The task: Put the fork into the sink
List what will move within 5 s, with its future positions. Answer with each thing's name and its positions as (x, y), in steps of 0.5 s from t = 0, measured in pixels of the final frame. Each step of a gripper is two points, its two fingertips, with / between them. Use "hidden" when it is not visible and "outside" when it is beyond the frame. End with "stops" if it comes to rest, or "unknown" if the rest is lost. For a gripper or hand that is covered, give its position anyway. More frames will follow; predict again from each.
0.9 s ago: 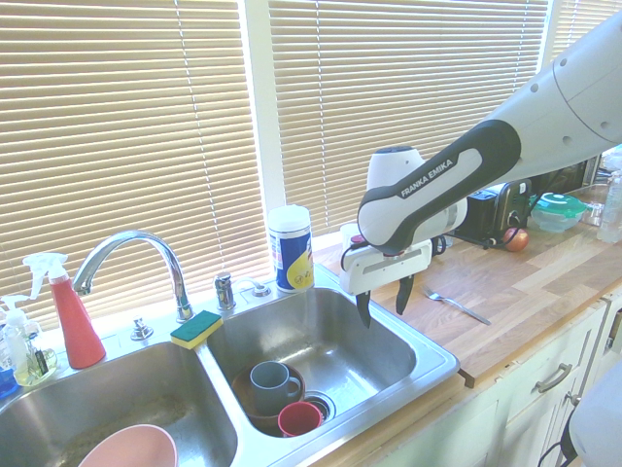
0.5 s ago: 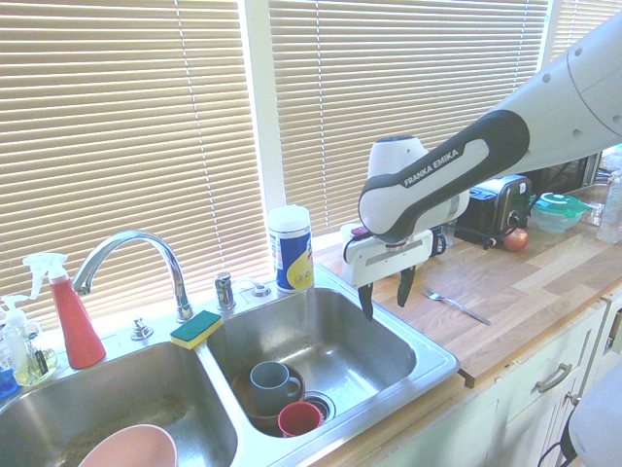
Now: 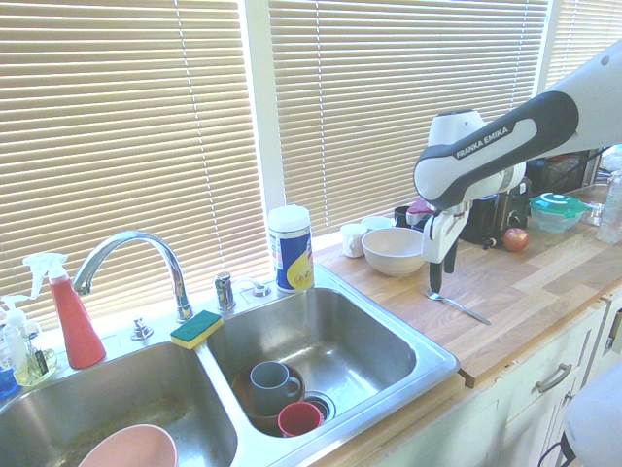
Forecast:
silver fork: (457, 306) (457, 306) (457, 306) (457, 306) (457, 306) (450, 299) (444, 291) (426, 299) (386, 337) (347, 375) (330, 394)
robot gripper: (435, 293)/(448, 273) (452, 306)/(467, 291) (443, 307)/(461, 294) (439, 313)/(456, 302) (439, 308)/(450, 302) (435, 300)/(444, 295) (431, 291)/(438, 288) (416, 298)/(421, 296) (379, 337)/(383, 334) (341, 375)/(346, 372) (327, 392)/(334, 389)

